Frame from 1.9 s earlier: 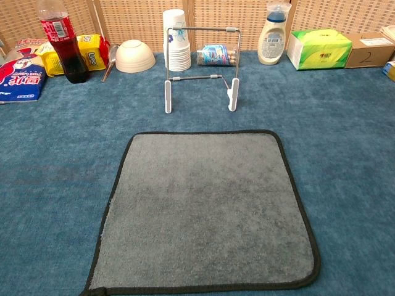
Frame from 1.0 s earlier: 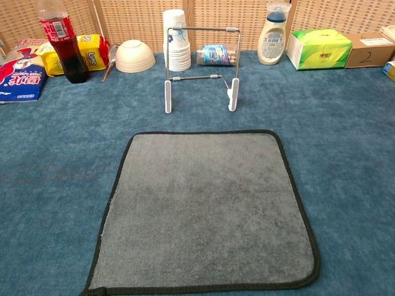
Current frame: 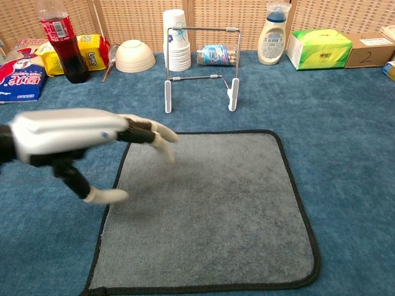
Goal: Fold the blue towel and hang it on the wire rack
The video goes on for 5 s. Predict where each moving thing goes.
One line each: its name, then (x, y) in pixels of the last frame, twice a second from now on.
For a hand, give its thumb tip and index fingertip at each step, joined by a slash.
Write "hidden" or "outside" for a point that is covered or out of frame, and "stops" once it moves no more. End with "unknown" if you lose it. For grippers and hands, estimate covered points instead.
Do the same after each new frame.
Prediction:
blue and grey towel: (204, 209) (204, 209) (204, 209) (204, 209) (204, 209) (204, 209) (204, 208) (204, 207) (204, 206) (202, 205) (200, 194)
left robot hand: (127, 195)/(172, 162) (171, 238)/(233, 184) (192, 268)/(254, 212) (202, 283)/(265, 227) (207, 289)/(272, 233) (213, 291)/(276, 236) (216, 276)/(276, 222) (214, 261)/(262, 217) (211, 252)/(236, 229) (210, 244)/(213, 233) (209, 207)/(213, 197)

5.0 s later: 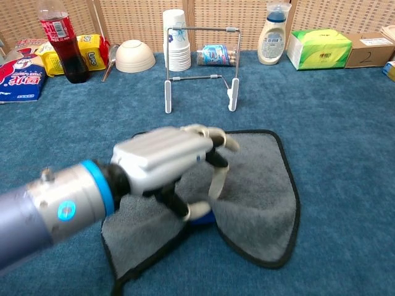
blue and grey towel: (200, 194) (201, 177) (203, 171) (204, 167) stops
left robot hand: (209, 207)/(213, 197) (208, 161)/(217, 151) (212, 155)/(221, 146) (214, 150)/(225, 141) (213, 149)/(231, 130) (213, 148)/(238, 118) (211, 151)/(240, 113) (212, 152)/(244, 105) (190, 167)/(230, 126) (151, 185)/(192, 146) (136, 194)/(175, 154)

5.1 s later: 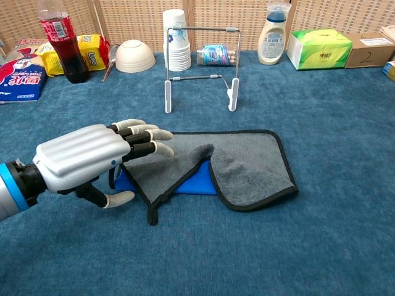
left robot hand: (134, 195)/(173, 155) (149, 192)/(184, 155) (156, 187)/(181, 161) (153, 179)/(169, 161) (150, 168)/(156, 157) (143, 151)/(145, 144) (142, 145)/(143, 135) (138, 142)/(139, 125) (135, 138)/(135, 125) (136, 137)/(142, 123) (138, 138)/(149, 110)

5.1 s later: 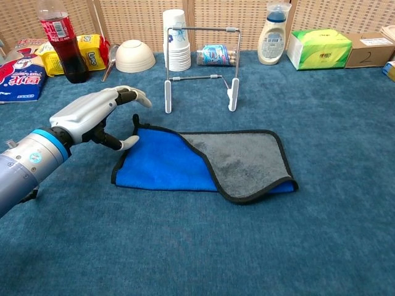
left robot hand: (138, 138)/(151, 106) (147, 148)/(163, 113) (147, 162)/(166, 128) (142, 166)/(162, 131) (133, 172)/(154, 137) (131, 168)/(154, 131) (92, 128)/(117, 84) (0, 114)/(12, 68) outside outside outside
right robot hand: outside outside outside outside outside outside outside (394, 154)/(383, 88) (340, 191)/(291, 126) (307, 199)/(259, 139) (290, 197)/(243, 142)

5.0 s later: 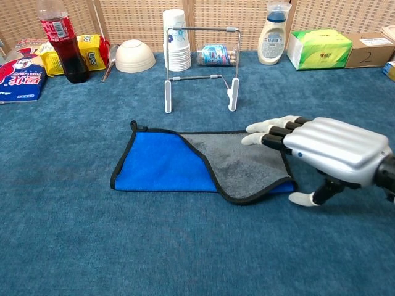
right robot hand: (290, 197)/(243, 142) (264, 194)/(218, 138) (257, 187)/(217, 129) (264, 170)/(233, 111) (270, 153)/(248, 101) (275, 142)/(256, 93) (288, 134)/(269, 82) (332, 122)/(310, 63) (373, 111)/(352, 44) outside outside

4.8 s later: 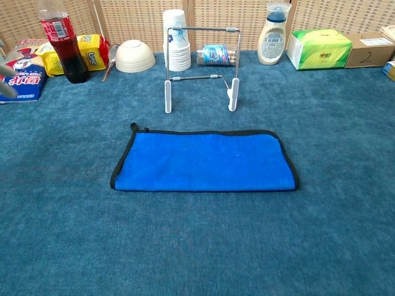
blue and grey towel: (204, 162) (204, 162) (204, 162) (204, 162) (205, 162) (206, 161) (208, 160) (201, 138) (169, 89) (197, 52) (208, 43)
left robot hand: (0, 145)/(15, 96) (73, 144)/(115, 99) (105, 156)/(148, 117) (121, 160)/(165, 125) (128, 156)/(176, 118) (133, 153)/(161, 135) (138, 143)/(151, 135) (134, 97)/(146, 85) outside outside outside

